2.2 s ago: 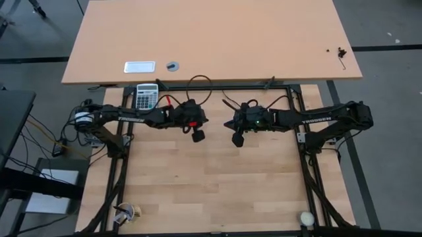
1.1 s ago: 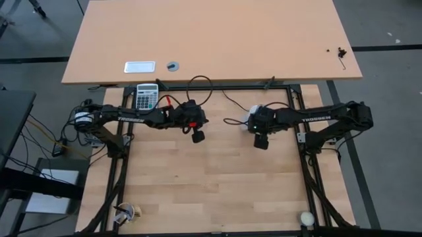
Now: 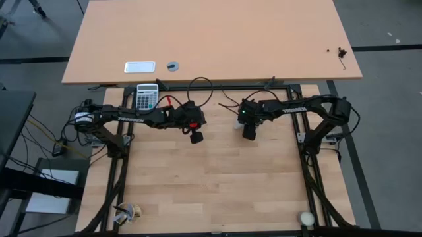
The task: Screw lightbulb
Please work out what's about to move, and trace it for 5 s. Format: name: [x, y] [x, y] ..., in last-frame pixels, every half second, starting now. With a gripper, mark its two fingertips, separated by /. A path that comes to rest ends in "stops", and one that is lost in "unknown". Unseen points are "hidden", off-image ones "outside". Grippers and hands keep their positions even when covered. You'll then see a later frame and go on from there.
white light bulb: hidden [247, 106] [260, 101] [243, 113] [232, 117] [232, 114] [225, 115] [219, 116] [217, 115] [215, 115] [213, 113]
round white lamp socket with cord: [244, 122] [256, 115] [256, 114] [238, 127] [227, 130] [226, 129] [219, 129] [214, 130] stops
robot's right gripper: [245, 128]/[246, 123] [253, 103]/[256, 98] [264, 108]/[268, 104] [242, 123]/[245, 119] [232, 125]/[235, 121] [236, 119]/[239, 115] [221, 127]/[224, 123] [215, 121]/[217, 116] [213, 125]/[215, 120] [213, 126]/[214, 120] [211, 123]/[213, 116]

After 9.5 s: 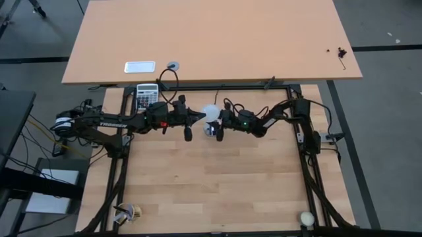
robot's left gripper: [206, 114]/[206, 114] [208, 114]/[208, 114] [199, 111]/[199, 111] [199, 121]/[199, 121] [204, 117]/[204, 117] stops

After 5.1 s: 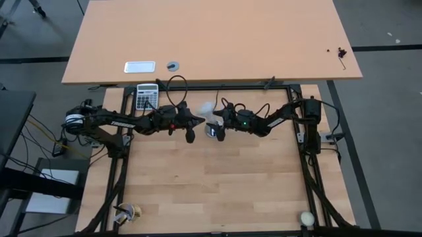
white light bulb: [208, 112] [185, 108] hidden hidden hidden hidden hidden hidden hidden [183, 106] [201, 110]
robot's left gripper: [205, 119]/[205, 119] [205, 119]/[205, 119] [201, 118]/[201, 118] [188, 119]/[188, 120] [168, 120]/[173, 123] [158, 123]/[164, 125] [159, 118]/[165, 119] [164, 117]/[170, 119] [165, 115]/[169, 118] [182, 104]/[186, 107] [208, 112]/[210, 117]
robot's right gripper: [206, 123]/[211, 113] [206, 124]/[210, 114] [207, 127]/[210, 117] [209, 129]/[212, 119] [210, 130]/[213, 120] [210, 130]/[213, 120] [210, 130]/[213, 120] [210, 130]/[213, 120] [210, 130]/[213, 120] [211, 124]/[214, 114] [221, 111]/[222, 109]

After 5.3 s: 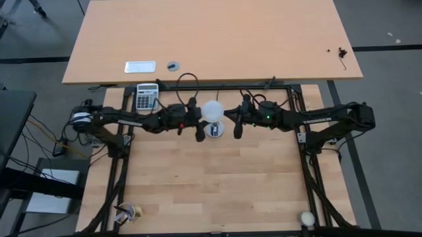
white light bulb: [212, 112] [212, 117] [213, 117] [213, 117] [214, 118] [215, 118] [218, 117] [221, 118] [223, 119] stops
round white lamp socket with cord: [214, 129] [214, 129] [214, 129] [215, 129] [217, 129] [220, 129] [222, 129] stops
robot's left gripper: [214, 114]/[215, 119] [213, 118]/[214, 123] [213, 118]/[214, 123] [212, 119]/[214, 124] [212, 121]/[213, 124] [215, 120]/[215, 121] [217, 118]/[217, 118] [219, 117]/[219, 118] [219, 116]/[219, 117] [216, 119]/[216, 119] [218, 128]/[218, 128]
robot's right gripper: [222, 112]/[222, 111] [225, 108]/[226, 107] [223, 109]/[224, 108] [220, 109]/[220, 108] [212, 112]/[212, 112] [215, 112]/[215, 111] [220, 111]/[220, 110] [225, 113]/[225, 113] [226, 114]/[226, 114] stops

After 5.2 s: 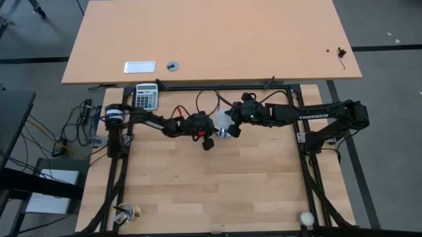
white light bulb: [225, 119] [224, 120] [222, 120] [221, 121] [219, 121] stops
round white lamp socket with cord: [224, 130] [220, 131] [217, 132] [215, 133] stops
robot's left gripper: [219, 130]/[219, 130] [217, 131]/[217, 131] [214, 132]/[214, 132] [207, 135]/[207, 135] [209, 134]/[209, 134] [212, 134]/[212, 134] [210, 134]/[210, 134] [207, 133]/[207, 133] [204, 126]/[204, 126] [200, 112]/[200, 112] [211, 119]/[211, 119]
robot's right gripper: [226, 116]/[226, 116] [226, 115]/[226, 115] [226, 116]/[226, 115] [225, 119]/[225, 118] [221, 119]/[221, 119] [219, 118]/[220, 118] [216, 118]/[216, 118] stops

